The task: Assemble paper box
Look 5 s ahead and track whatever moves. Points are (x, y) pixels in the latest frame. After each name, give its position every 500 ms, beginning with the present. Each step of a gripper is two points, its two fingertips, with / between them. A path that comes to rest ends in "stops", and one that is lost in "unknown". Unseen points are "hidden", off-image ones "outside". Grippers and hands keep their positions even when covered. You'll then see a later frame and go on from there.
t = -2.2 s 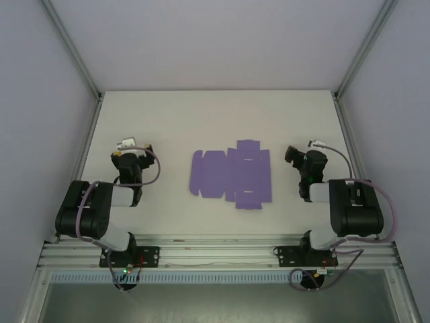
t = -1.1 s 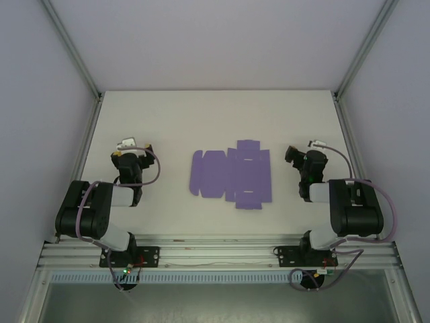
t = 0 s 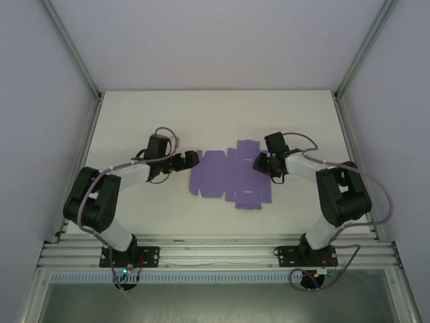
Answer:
purple paper box: (231, 174) (231, 171) (231, 168) (230, 152) (228, 131) (229, 120) (229, 118) (224, 144) (219, 160) (217, 167) (215, 168)
robot's left gripper: (182, 161)/(199, 159) (196, 166)/(210, 162) (207, 164)/(210, 163) (211, 142)/(211, 142) (205, 122)/(205, 122) (200, 124)/(201, 124) (196, 120)/(201, 124) (161, 141)/(184, 139) (158, 144)/(181, 142) (172, 140)/(194, 140) (188, 134)/(204, 133)
robot's right gripper: (253, 165)/(261, 167) (250, 162)/(257, 164) (248, 160)/(255, 161) (261, 141)/(278, 144) (264, 139)/(276, 136) (265, 132)/(268, 130) (269, 129)/(269, 129) (253, 146)/(253, 146) (238, 147)/(238, 147) (227, 143)/(227, 143) (224, 139)/(224, 138)

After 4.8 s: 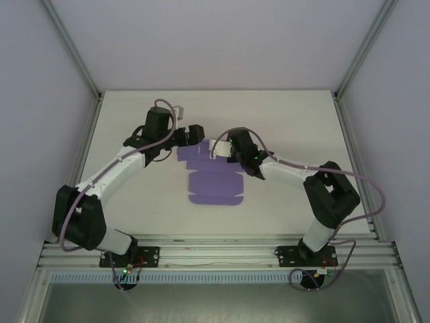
purple paper box: (216, 169) (214, 168) (215, 172) (214, 171) (212, 170) (210, 168) (208, 167) (205, 165) (202, 164) stops
robot's left gripper: (185, 132)/(204, 132) (193, 141)/(206, 138) (204, 137)/(210, 134) (189, 140)/(198, 137) (201, 142)/(207, 140) (204, 140)/(205, 139) (175, 145)/(193, 138) (140, 168)/(160, 158) (157, 162)/(174, 156) (173, 158)/(187, 157) (181, 153)/(186, 153)

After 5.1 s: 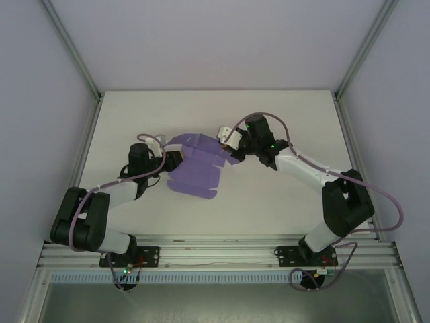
purple paper box: (200, 163) (202, 165) (211, 166) (212, 165) (217, 167) stops
robot's left gripper: (182, 153)/(185, 153) (175, 155)/(184, 154) (142, 147)/(163, 139) (168, 150)/(181, 148) (186, 154)/(197, 155) (192, 160)/(203, 163) (194, 153)/(205, 157) (197, 155)/(204, 158) (199, 150)/(205, 152) (202, 146)/(205, 147) (204, 147)/(205, 147)
robot's right gripper: (220, 143)/(220, 143) (221, 144)/(221, 144) (222, 139)/(222, 139) (221, 139)/(221, 139) (221, 140)/(221, 140) (222, 142)/(222, 142) (222, 142)/(222, 142) (220, 146)/(220, 146) (221, 142)/(221, 142) (223, 140)/(223, 140) (221, 157)/(222, 135)

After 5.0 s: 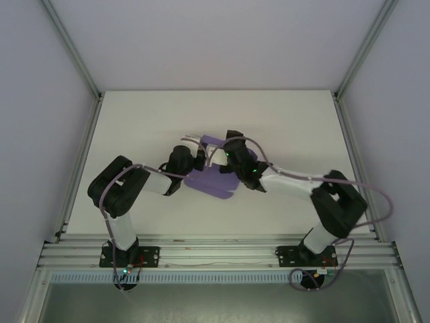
purple paper box: (219, 167) (218, 175) (218, 178) (218, 178) (221, 175) (221, 166) (216, 156) (216, 155) (216, 157) (211, 156) (210, 157)
robot's left gripper: (204, 147)/(205, 147) (207, 154)/(208, 154) (209, 156)/(210, 156) (209, 152)/(215, 156) (215, 148)/(216, 148) (206, 147)/(207, 147) (200, 145)/(201, 145) (204, 145)/(204, 144) (201, 144)/(202, 144) (192, 141)/(193, 141) (192, 141)/(193, 141)
robot's right gripper: (221, 157)/(222, 135) (221, 134)/(237, 115) (212, 155)/(222, 143) (212, 156)/(218, 149) (215, 154)/(221, 150) (233, 140)/(247, 133) (240, 146)/(249, 138) (236, 138)/(236, 138) (234, 140)/(236, 138) (235, 131)/(253, 119) (230, 138)/(246, 127)

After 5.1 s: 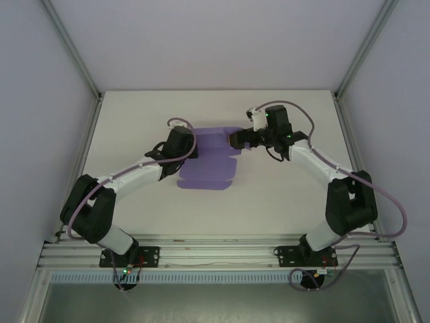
purple paper box: (210, 157) (212, 156) (209, 152) (208, 155) (209, 157) (209, 159) (208, 160) (207, 158) (211, 154) (217, 149) (217, 150)
robot's right gripper: (228, 140)/(244, 129) (224, 133)/(245, 128) (239, 140)/(262, 134) (234, 146)/(254, 140) (222, 145)/(242, 138) (253, 138)/(274, 131) (240, 144)/(245, 139) (225, 154)/(229, 148) (223, 139)/(228, 136) (230, 130)/(230, 130) (230, 131)/(240, 129)

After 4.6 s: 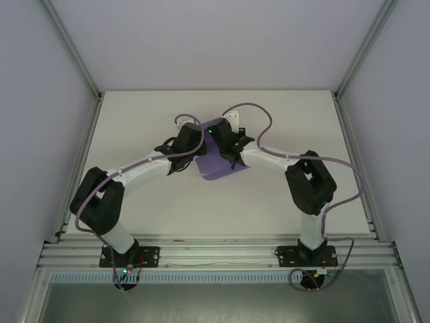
purple paper box: (219, 148) (217, 151) (209, 170) (204, 180) (207, 174) (211, 171) (212, 171) (212, 171) (212, 170) (202, 163) (200, 159)
robot's left gripper: (199, 140)/(200, 140) (199, 141)/(200, 140) (203, 146)/(204, 147) (202, 161)/(202, 161) (210, 158)/(210, 159) (210, 143)/(213, 162) (197, 114)/(213, 134) (145, 145)/(170, 145) (145, 153)/(169, 150) (148, 156)/(172, 154) (147, 156)/(171, 154)
robot's right gripper: (231, 129)/(231, 128) (230, 133)/(243, 129) (239, 133)/(262, 125) (260, 147)/(284, 145) (260, 149)/(283, 149) (260, 149)/(284, 147) (254, 142)/(272, 136) (213, 147)/(215, 136) (207, 156)/(206, 150) (205, 156)/(205, 156) (206, 154)/(206, 153)

